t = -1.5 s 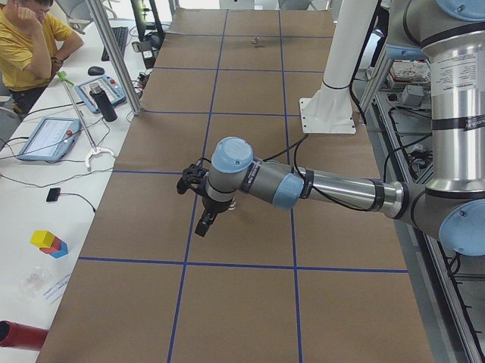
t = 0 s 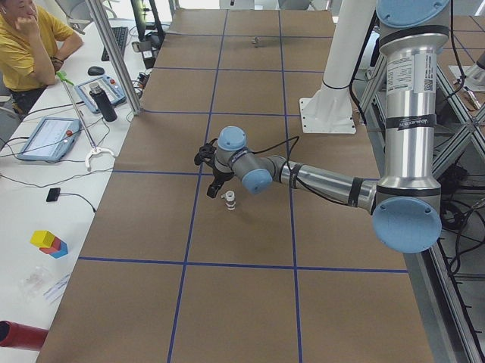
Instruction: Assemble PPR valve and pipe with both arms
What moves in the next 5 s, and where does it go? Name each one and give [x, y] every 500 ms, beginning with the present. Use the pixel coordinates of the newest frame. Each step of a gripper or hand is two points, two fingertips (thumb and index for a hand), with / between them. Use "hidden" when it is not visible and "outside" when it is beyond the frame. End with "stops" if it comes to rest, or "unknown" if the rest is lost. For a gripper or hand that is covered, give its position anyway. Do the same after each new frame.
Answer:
white PPR valve: [230, 200] [230, 200] [230, 200] [230, 200] [230, 200] [230, 198] [231, 184] [232, 154] [234, 131] [238, 115] [240, 107]
robot's left gripper: [213, 196]/[225, 180] [219, 203]/[230, 187] [221, 205]/[233, 190] [224, 204]/[233, 192] [226, 204]/[234, 194] [227, 202]/[233, 195] [224, 191]/[230, 183] [223, 162]/[227, 155] [238, 124]/[241, 118] [239, 110]/[240, 105] [238, 109]/[240, 103]

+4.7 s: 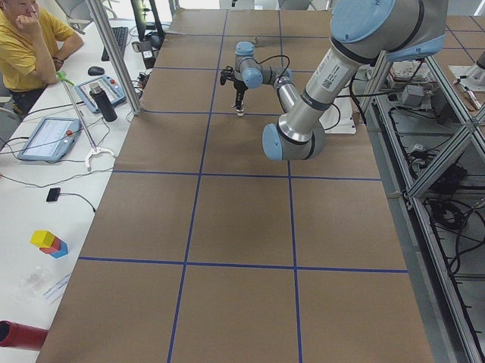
robot's left gripper: [238, 109]/[240, 104] [239, 109]/[240, 103] [241, 110]/[243, 102] [241, 109]/[244, 97] [238, 107]/[244, 95] [214, 128]/[226, 117] [180, 180]/[201, 166] [179, 232]/[199, 213] [188, 240]/[205, 217] stops
robot's right gripper: [231, 7]/[229, 1] [231, 7]/[229, 1] [231, 7]/[229, 1] [232, 7]/[229, 1] [231, 7]/[229, 1] [233, 8]/[230, 2] [241, 15]/[239, 10] [246, 29]/[244, 23] [250, 39]/[247, 33] [255, 41]/[252, 35] [254, 43]/[252, 39]

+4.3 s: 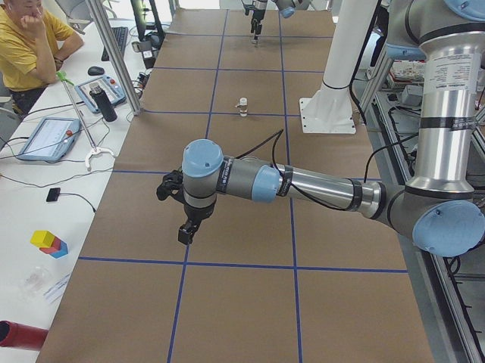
small metal pipe fitting: [255, 42] [255, 42] [255, 42] [255, 42] [254, 43] [250, 45] [241, 48] [229, 52] [229, 65] [230, 79] [230, 92]
robot's left gripper: [189, 241]/[205, 218] [189, 242]/[206, 219] [189, 242]/[206, 219] [189, 242]/[206, 219] [190, 242]/[206, 218] [197, 247]/[212, 223] [212, 262]/[225, 236] [218, 267]/[229, 241] stops
robot's right gripper: [254, 40]/[251, 34] [255, 42]/[252, 38] [255, 43]/[253, 40] [255, 43]/[253, 40] [254, 43]/[253, 41] [249, 44]/[248, 43] [240, 47]/[239, 46] [227, 52]/[226, 50] [219, 71]/[220, 69] [220, 85]/[221, 83] [228, 90]/[230, 88]

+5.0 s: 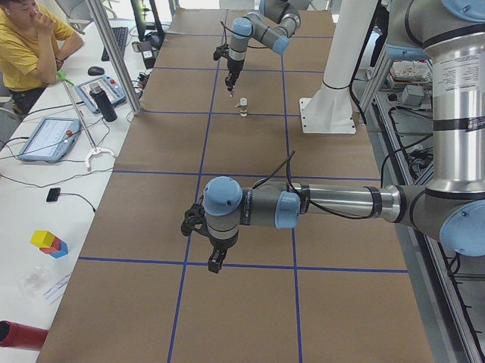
small metal pipe fitting: [230, 92] [236, 93] [241, 95] stops
hand on the left: [35, 17]/[38, 11] [38, 18]/[42, 12] [41, 19]/[46, 13] [43, 20]/[50, 14] [45, 21]/[52, 14] [45, 21]/[52, 14] [44, 20]/[50, 14] [43, 19]/[49, 13] [42, 18]/[48, 13] [44, 18]/[51, 13] [42, 16]/[48, 11]
robot's right gripper: [228, 90]/[230, 88] [236, 91]/[238, 89] [238, 92]/[240, 89] stops

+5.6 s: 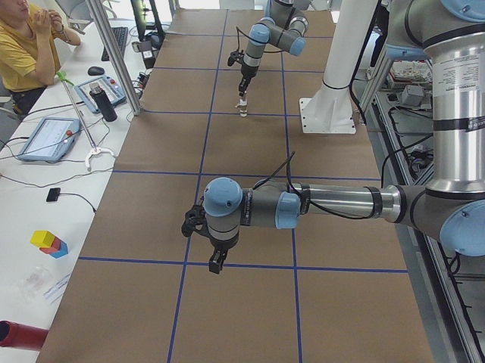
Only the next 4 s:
hand on the left: [41, 16]/[47, 11] [60, 34]/[66, 32] [74, 46]/[79, 47] [74, 47]/[79, 48] stops
hand on the right: [49, 17]/[48, 11] [42, 17]/[39, 11] [36, 18]/[32, 10] [35, 19]/[31, 10] [34, 18]/[30, 8] [34, 18]/[30, 8] [35, 21]/[30, 11] [35, 35]/[30, 29] [36, 42]/[30, 39]
robot's left gripper: [219, 268]/[230, 241] [219, 268]/[230, 241] [220, 268]/[231, 242] [225, 276]/[235, 249] [227, 269]/[234, 241] [232, 266]/[239, 239] stops
robot's right gripper: [239, 96]/[241, 92] [238, 98]/[243, 88] [231, 91]/[236, 81] [208, 61]/[213, 52] [209, 27]/[209, 18] [225, 12]/[222, 5] [235, 4]/outside [236, 1]/outside [238, 1]/outside

